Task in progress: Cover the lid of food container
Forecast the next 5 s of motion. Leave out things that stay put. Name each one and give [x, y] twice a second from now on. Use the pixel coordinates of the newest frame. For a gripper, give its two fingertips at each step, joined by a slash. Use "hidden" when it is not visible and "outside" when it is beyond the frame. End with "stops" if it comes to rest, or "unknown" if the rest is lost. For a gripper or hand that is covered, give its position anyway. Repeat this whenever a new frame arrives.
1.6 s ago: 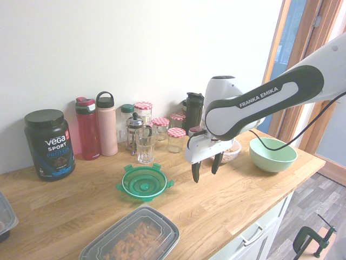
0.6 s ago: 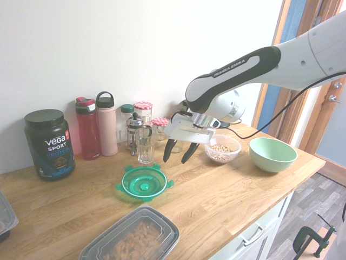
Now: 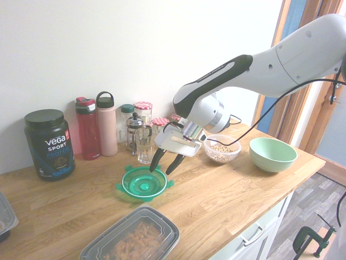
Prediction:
green round plastic lid: [144, 183] [143, 183] [143, 183] [142, 184] [141, 183] [145, 175] [149, 167] [184, 150] [219, 136] [229, 116] [232, 114]
gripper: [168, 172]/[153, 169] [163, 179]/[149, 172] [160, 179]/[147, 169] [160, 179]/[149, 170] [157, 181]/[151, 176] [156, 179]/[155, 178] [162, 159]/[162, 159] [197, 133]/[197, 133] [226, 120]/[226, 120] [232, 96]/[232, 96] [231, 99]/[231, 99]

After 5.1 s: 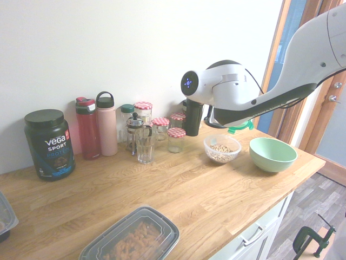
green round plastic lid: [232, 114] [231, 119] [230, 124] [229, 127] [229, 128] [230, 129] [229, 131] [226, 134] [223, 140] [221, 145] [221, 146]
gripper: [232, 100]/[232, 100] [231, 105]/[231, 105] [227, 110]/[227, 110] [226, 111]/[226, 111] [225, 112]/[225, 112] [227, 113]/[227, 113] [225, 116]/[225, 116] [221, 119]/[221, 119] [220, 125]/[219, 131] [219, 137]/[217, 152] [208, 147]/[198, 166]

